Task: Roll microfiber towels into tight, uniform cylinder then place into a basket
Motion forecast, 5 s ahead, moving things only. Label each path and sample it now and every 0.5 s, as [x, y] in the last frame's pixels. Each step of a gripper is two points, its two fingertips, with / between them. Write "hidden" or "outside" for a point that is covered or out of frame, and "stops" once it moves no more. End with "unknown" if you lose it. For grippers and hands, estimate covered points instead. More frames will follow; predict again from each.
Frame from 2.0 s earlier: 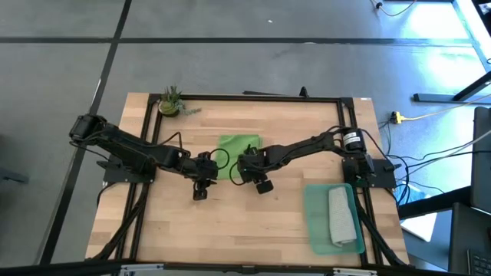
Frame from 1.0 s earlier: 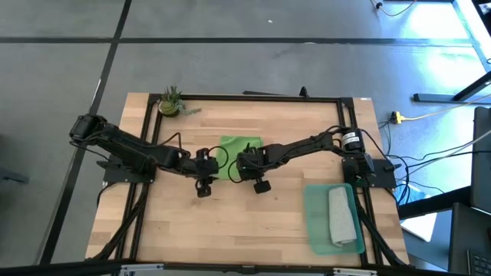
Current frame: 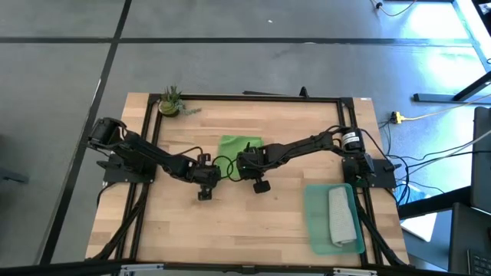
green microfiber towel: [239, 157] [239, 157] [239, 157] [239, 157] [238, 157] [238, 156] [237, 154] [237, 151] [238, 149] stops
robot's left gripper: [215, 175]/[215, 180] [214, 175]/[214, 175] [218, 169]/[218, 169] [215, 171]/[215, 171] [219, 163]/[219, 163] [220, 159]/[220, 159] [220, 159]/[220, 159] [220, 156]/[220, 156] [221, 156]/[221, 156] [222, 157]/[222, 157] [223, 161]/[223, 161]
robot's right gripper: [251, 175]/[251, 175] [250, 176]/[250, 176] [250, 176]/[250, 176] [250, 176]/[250, 176] [248, 176]/[248, 176] [248, 176]/[248, 176] [247, 174]/[247, 174] [250, 170]/[250, 170] [252, 157]/[252, 157] [256, 153]/[256, 153] [253, 148]/[253, 148]

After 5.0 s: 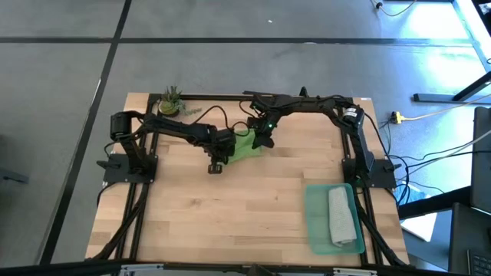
robot's left gripper: [223, 161]/[223, 161] [222, 158]/[222, 158] [218, 150]/[218, 150] [219, 152]/[219, 152] [218, 152]/[218, 152] [218, 152]/[218, 152] [218, 152]/[218, 152] [218, 149]/[218, 151] [216, 144]/[217, 147] [225, 150]/[226, 153] [223, 152]/[224, 155]
robot's right gripper: [253, 148]/[253, 148] [254, 148]/[254, 148] [254, 148]/[254, 148] [255, 149]/[255, 147] [256, 142]/[256, 138] [259, 143]/[257, 139] [251, 151]/[249, 146] [252, 152]/[249, 147] [252, 152]/[250, 147] [252, 152]/[250, 147] [259, 152]/[255, 147]

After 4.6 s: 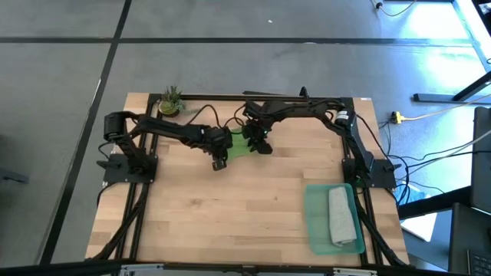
green microfiber towel: [239, 143] [239, 144] [238, 145] [237, 146] [236, 148] [236, 152] [235, 155] [237, 152] [238, 149] stops
robot's left gripper: [224, 151]/[225, 154] [223, 152]/[224, 155] [223, 152]/[224, 156] [223, 154]/[224, 157] [219, 145]/[220, 149] [219, 139]/[220, 143] [221, 148]/[222, 151] [222, 159]/[222, 163] [224, 162]/[224, 165] [226, 149]/[227, 153] [224, 142]/[225, 146]
robot's right gripper: [252, 152]/[250, 146] [258, 153]/[255, 148] [259, 159]/[256, 154] [254, 154]/[254, 153] [254, 156]/[254, 155] [255, 159]/[254, 159] [254, 162]/[253, 161] [254, 155]/[254, 155] stops

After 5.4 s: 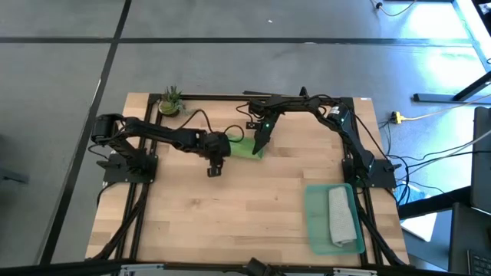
robot's left gripper: [225, 157]/[225, 160] [223, 151]/[223, 155] [226, 140]/[227, 144] [229, 138]/[229, 141] [230, 140]/[230, 141] [229, 144]/[229, 146] [228, 143]/[228, 146] [227, 147]/[227, 147] [231, 144]/[231, 144] [230, 147]/[230, 147] [222, 160]/[222, 160]

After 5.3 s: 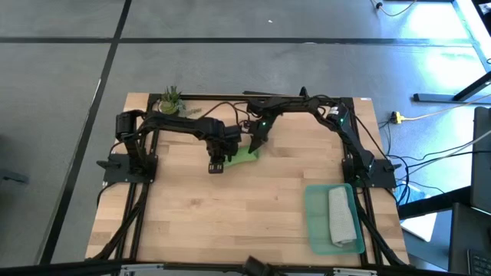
robot's left gripper: [221, 163]/[221, 163] [222, 165]/[222, 165] [222, 164]/[222, 164] [221, 149]/[221, 149] stops
robot's right gripper: [249, 153]/[249, 153] [244, 146]/[244, 146] [244, 145]/[244, 145] [244, 146]/[244, 146] [244, 147]/[244, 147] [244, 143]/[246, 143] [254, 130]/[256, 128] [245, 142]/[245, 138] [254, 141]/[253, 137] [260, 148]/[259, 144] [256, 154]/[254, 149]

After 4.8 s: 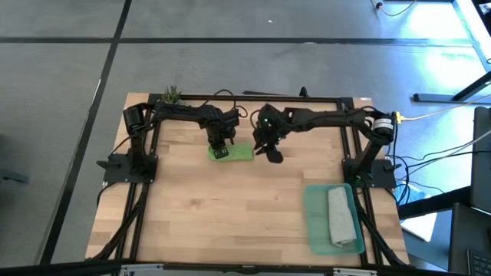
robot's right gripper: [256, 154]/[254, 150] [255, 154]/[254, 149] [254, 153]/[253, 148] [250, 151]/[249, 145] [246, 159]/[244, 142] [240, 159]/[237, 142] [239, 164]/[237, 148] [239, 165]/[236, 149] [238, 162]/[237, 153] [238, 161]/[238, 160] [238, 161]/[238, 160]

